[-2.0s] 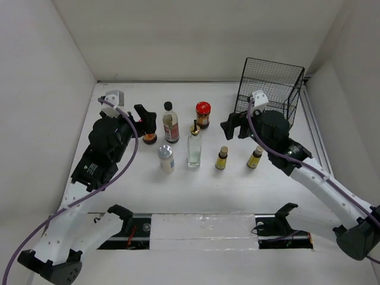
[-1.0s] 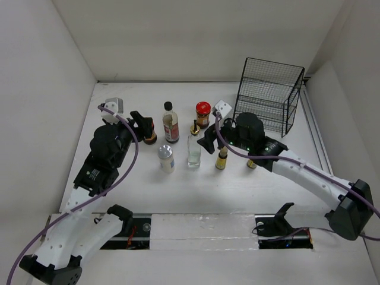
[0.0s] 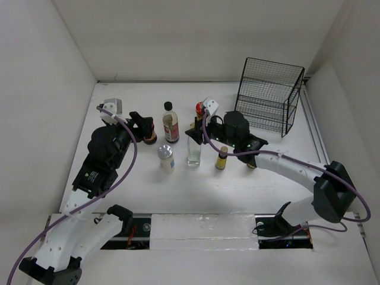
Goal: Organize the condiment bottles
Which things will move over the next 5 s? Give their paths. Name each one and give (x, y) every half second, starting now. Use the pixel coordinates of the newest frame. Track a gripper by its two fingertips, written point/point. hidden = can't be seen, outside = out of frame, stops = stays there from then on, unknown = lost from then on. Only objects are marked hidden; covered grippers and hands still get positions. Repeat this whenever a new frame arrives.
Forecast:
clear glass bottle with gold spout: (194, 147) (201, 127) (236, 89) (257, 69) (261, 64) (268, 51) (264, 60) hidden hidden hidden (256, 75)
robot's right gripper: (185, 131)/(190, 125) (189, 105)/(195, 99) (240, 33)/(250, 31) (259, 29)/(267, 30) (274, 23)/(282, 26) (289, 8)/(296, 14) (283, 22)/(290, 28) (274, 34)/(281, 39) (264, 48)/(271, 52) (259, 48)/(270, 54) (258, 29)/(258, 29)

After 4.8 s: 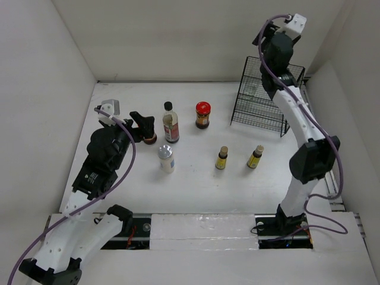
black-capped bottle with red label: (170, 124) (170, 124) (170, 124) (171, 124) (171, 120) (224, 77) (272, 61) (286, 56) (276, 72) (268, 82) (267, 83)
robot's left gripper: (132, 119)/(152, 116) (125, 121)/(143, 116) (125, 121)/(143, 116) (126, 121)/(144, 116) (127, 121)/(145, 117) (127, 121)/(145, 117) (128, 121)/(146, 117) stops
robot's right gripper: (263, 30)/(279, 37) (191, 89)/(198, 83) (174, 119)/(181, 106) (163, 115)/(169, 103) (162, 106)/(166, 101) (209, 45)/(216, 42) (287, 29)/(295, 30) (300, 19)/(308, 21) (287, 44)/(294, 46) (272, 59)/(279, 60) (276, 48)/(291, 52)

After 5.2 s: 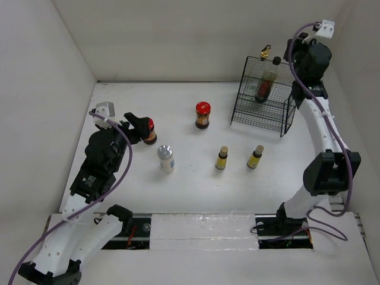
white shaker with silver lid: (166, 159) (166, 159) (166, 159) (166, 159) (184, 145) (256, 91) (290, 73) (292, 72) (287, 87) (286, 90) (286, 91)
robot's right gripper: (288, 40)/(288, 40) (187, 129)/(195, 119) (171, 170)/(176, 154) (159, 159)/(165, 146) (162, 148)/(168, 137) (256, 68)/(271, 67) (296, 53)/(310, 57) (294, 51)/(308, 55) (288, 69)/(300, 73) (286, 76)/(298, 80) (287, 75)/(301, 80)

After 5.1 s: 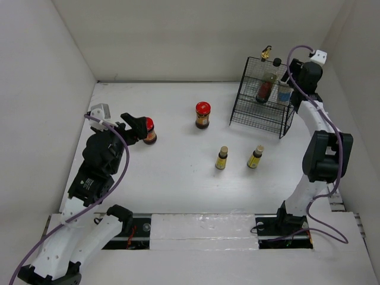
red-lidded sauce jar: (203, 115) (203, 115) (203, 115) (203, 115) (212, 105) (238, 89) (257, 80) (255, 85) (249, 97) stops
robot's right gripper: (288, 72)/(303, 77) (284, 56)/(284, 56) (194, 112)/(207, 103) (197, 113)/(212, 105) (200, 112)/(211, 107) (243, 73)/(257, 71) (256, 71)/(270, 72) (256, 75)/(270, 76) (245, 90)/(260, 91) (243, 74)/(244, 74) (152, 139)/(162, 125)

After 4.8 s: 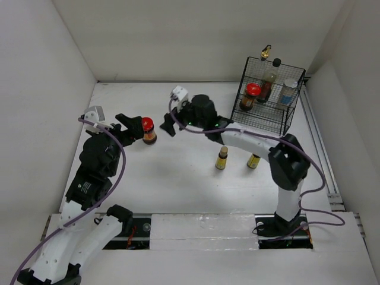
red-lidded sauce jar: (148, 131) (148, 130) (161, 125) (218, 92) (280, 88) (285, 88) (279, 94) (276, 101) stops
robot's right gripper: (161, 125)/(173, 111) (142, 132)/(152, 118) (142, 130)/(150, 120) (213, 80)/(224, 74) (278, 73)/(291, 76) (289, 69)/(302, 74) (278, 82)/(291, 86) (272, 86)/(289, 92) (266, 79)/(269, 80) (215, 144)/(231, 137) (217, 151)/(223, 149)

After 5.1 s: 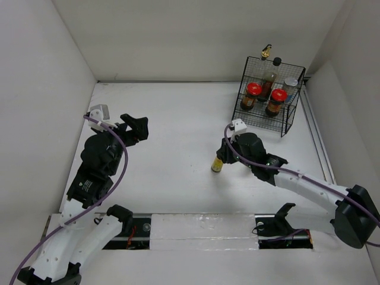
small yellow-label bottle: (219, 161) (248, 110) (253, 105) (250, 109) stops
small yellow-label bottle: (255, 157) (255, 157) (255, 157) (255, 157) (255, 157) (255, 157) (258, 149) (271, 113) stops
robot's left gripper: (127, 122)/(146, 117) (127, 122)/(147, 117) (127, 122)/(147, 117) (127, 122)/(147, 117) (127, 122)/(147, 117) (128, 122)/(148, 117) (128, 122)/(147, 118) (130, 122)/(150, 118) (131, 122)/(151, 118) (132, 122)/(152, 118) (132, 123)/(155, 119)
robot's right gripper: (218, 151)/(223, 149) (250, 90)/(257, 90) (255, 97)/(261, 97) (247, 100)/(256, 100) (250, 93)/(269, 95) (251, 143)/(270, 146) (256, 147)/(263, 148) (278, 99)/(285, 101) (275, 106)/(281, 108) (268, 102)/(282, 106) (261, 81)/(282, 84)

